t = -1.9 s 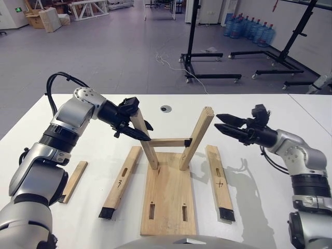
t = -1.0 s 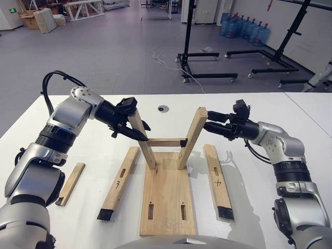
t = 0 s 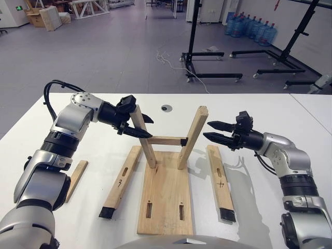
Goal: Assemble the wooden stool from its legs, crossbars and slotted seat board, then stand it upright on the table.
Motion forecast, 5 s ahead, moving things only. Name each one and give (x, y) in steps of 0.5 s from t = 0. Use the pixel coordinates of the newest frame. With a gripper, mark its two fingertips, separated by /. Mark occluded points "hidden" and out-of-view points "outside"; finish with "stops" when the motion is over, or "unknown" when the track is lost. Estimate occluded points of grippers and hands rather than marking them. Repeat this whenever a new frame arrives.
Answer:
wooden crossbar with black tip: (73, 182) (73, 182) (73, 182) (73, 182) (73, 182) (74, 178) (88, 161) (130, 153) (146, 148) (151, 141) (157, 140)
wooden leg marked 4: (219, 183) (219, 183) (219, 183) (219, 183) (219, 183) (219, 183) (219, 183) (218, 182) (211, 181) stops
left gripper: (154, 122)/(153, 136) (119, 122)/(126, 136) (85, 121)/(100, 136) (57, 163)/(79, 168) (59, 177)/(79, 181) (70, 176)/(82, 178) (86, 156)/(95, 159) (130, 147)/(137, 154) (147, 141)/(153, 149) (151, 134)/(157, 143) (153, 132)/(159, 141)
right gripper: (207, 123)/(203, 134) (211, 121)/(208, 132) (216, 120)/(213, 129) (218, 121)/(215, 130) (217, 122)/(213, 130) (216, 122)/(209, 129) (220, 118)/(206, 122) (195, 148)/(193, 156) (168, 140)/(164, 146) (167, 132)/(159, 134) (172, 131)/(165, 129)

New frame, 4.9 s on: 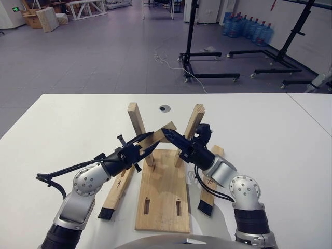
wooden crossbar with black tip: (153, 139) (172, 146) (192, 154) (212, 159) (231, 163) (234, 162) (237, 161) (240, 160) (238, 157) (236, 155) (229, 150)
wooden leg marked 4: (211, 181) (211, 181) (211, 181) (211, 181) (211, 181) (213, 180) (216, 180) (219, 179) (224, 177) (228, 175) (225, 170)
left gripper: (154, 132)/(160, 141) (149, 131)/(158, 141) (144, 130)/(155, 142) (136, 129)/(150, 141) (127, 128)/(143, 138) (130, 130)/(145, 140) (132, 132)/(146, 143) stops
right gripper: (168, 130)/(161, 128) (185, 135)/(178, 134) (203, 141)/(195, 140) (221, 147)/(214, 146) (240, 153)/(233, 152) (243, 152)/(236, 152) (246, 151)/(239, 151) (250, 150)/(242, 150) (245, 148)/(238, 148) (241, 146)/(233, 146) (233, 141)/(226, 141)

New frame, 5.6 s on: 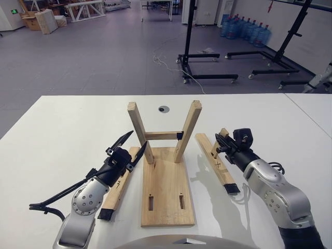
wooden crossbar with black tip: (219, 143) (222, 144) (223, 143) (224, 139) (225, 139) (226, 141) (228, 141) (223, 141) (223, 141) (224, 136) (267, 67)
wooden leg marked 4: (217, 163) (219, 163) (222, 162) (220, 158) (221, 159) (222, 160) (223, 159) (220, 159) (220, 159) (220, 155) (227, 78)
left gripper: (133, 131)/(147, 141) (132, 130)/(145, 140) (130, 125)/(143, 136) (126, 126)/(140, 136) (128, 124)/(141, 134) (130, 125)/(143, 135) (127, 128)/(141, 138) (128, 132)/(142, 141) (130, 132)/(144, 142) (131, 133)/(144, 142) (137, 134)/(148, 144)
right gripper: (224, 134)/(215, 134) (227, 135)/(218, 135) (229, 139)/(214, 139) (230, 98)/(218, 99) (234, 83)/(221, 84) (234, 105)/(221, 106) (263, 113)/(248, 112) (244, 154)/(224, 156) (232, 164)/(214, 168) (230, 158)/(217, 161) (237, 99)/(227, 99)

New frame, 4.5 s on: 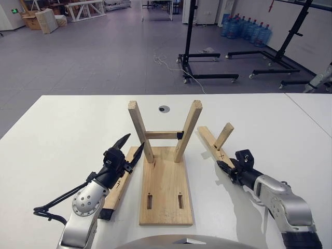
wooden crossbar with black tip: (224, 136) (267, 67) (240, 90) (205, 111) (197, 114) (188, 126) (188, 128) (166, 125) (155, 150) (162, 165) (166, 166)
wooden leg marked 4: (220, 155) (227, 78) (189, 100) (163, 126) (160, 132) (156, 149) (157, 149) (134, 145) (121, 162) (128, 171) (132, 170)
left gripper: (131, 133)/(144, 142) (137, 134)/(148, 144) (144, 132)/(149, 143) (150, 132)/(156, 144) (163, 134)/(171, 147) (169, 127)/(177, 140) (160, 123)/(165, 130) (137, 119)/(140, 126) (131, 137)/(133, 148) (141, 148)/(144, 161) (147, 149)/(149, 162)
right gripper: (230, 158)/(217, 161) (237, 99)/(227, 99) (205, 128)/(197, 134) (181, 142)/(173, 153) (178, 144)/(173, 158) (175, 156)/(173, 172) (175, 156)/(173, 172) (176, 156)/(178, 174) (192, 151)/(195, 168) (198, 148)/(201, 164) (197, 148)/(199, 162)

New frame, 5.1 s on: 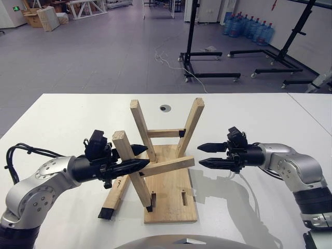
slotted wooden seat board: (169, 184) (171, 181) (168, 176) (163, 168) (164, 163) stops
plain wooden leg: (143, 130) (144, 127) (142, 124) (137, 119) (141, 115) stops
wooden leg marked 2: (190, 128) (191, 126) (187, 122) (180, 116) (182, 114) stops
wooden crossbar with black band: (167, 133) (168, 131) (164, 127) (159, 122) (161, 118) stops
wooden crossbar with black tip: (167, 166) (171, 159) (174, 161) (172, 163) (172, 163) (168, 161) stops
wooden leg marked 3: (120, 183) (120, 183) (120, 183) (120, 183) (120, 183) (120, 183) (117, 181) (109, 177) (104, 161) (115, 114) (145, 109)
wooden leg marked 4: (133, 170) (139, 162) (141, 162) (142, 162) (140, 162) (135, 160) stops
left gripper: (148, 148)/(150, 161) (153, 141)/(155, 154) (157, 144)/(159, 158) (158, 150)/(160, 166) (147, 153)/(154, 172) (124, 157)/(138, 177) (117, 163)/(131, 175) (109, 168)/(121, 174) (102, 154)/(113, 159) (107, 112)/(119, 120) (138, 107)/(143, 119)
right gripper: (197, 148)/(199, 162) (196, 144)/(197, 158) (195, 141)/(196, 154) (195, 137)/(193, 149) (194, 135)/(192, 146) (194, 137)/(191, 148) (195, 139)/(191, 149) (197, 135)/(190, 144) (195, 130)/(190, 139) (187, 113)/(184, 122) (160, 98)/(158, 105)

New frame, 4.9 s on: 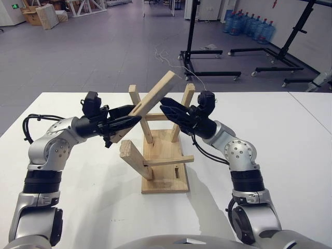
slotted wooden seat board: (163, 162) (163, 162) (163, 162) (162, 161) (161, 160) (160, 157) (159, 156) (158, 158) (156, 159) stops
plain wooden leg: (140, 114) (140, 114) (140, 114) (140, 113) (140, 112) (137, 110) (137, 110) (136, 111) stops
wooden leg marked 2: (182, 113) (182, 113) (182, 113) (182, 113) (182, 112) (179, 109) (178, 109) (177, 110) stops
wooden crossbar with black band: (161, 117) (161, 117) (161, 117) (161, 117) (161, 116) (158, 113) (157, 113) (156, 114) stops
wooden crossbar with black tip: (168, 161) (168, 161) (168, 161) (166, 160) (164, 160) (165, 155) (164, 154) (161, 156) (157, 157) stops
wooden leg marked 3: (144, 108) (152, 113) (170, 106) (186, 127) (202, 156) (199, 148) (197, 147) (194, 150) (191, 152) stops
wooden leg marked 4: (135, 160) (135, 160) (135, 160) (134, 159) (131, 157) (132, 153) (132, 153) (129, 155) (125, 155) stops
left gripper: (136, 106)/(142, 118) (145, 112)/(149, 123) (143, 105)/(146, 117) (112, 100)/(119, 108) (76, 96)/(87, 100) (91, 99)/(102, 105) (101, 104)/(112, 111) (103, 105)/(114, 112) (101, 103)/(114, 109) (97, 104)/(107, 113) (113, 110)/(124, 120)
right gripper: (161, 99)/(160, 106) (154, 94)/(152, 101) (169, 85)/(169, 92) (181, 107)/(182, 117) (191, 138)/(193, 150) (188, 134)/(190, 147) (185, 134)/(187, 149) (182, 137)/(184, 152) (179, 139)/(180, 155) stops

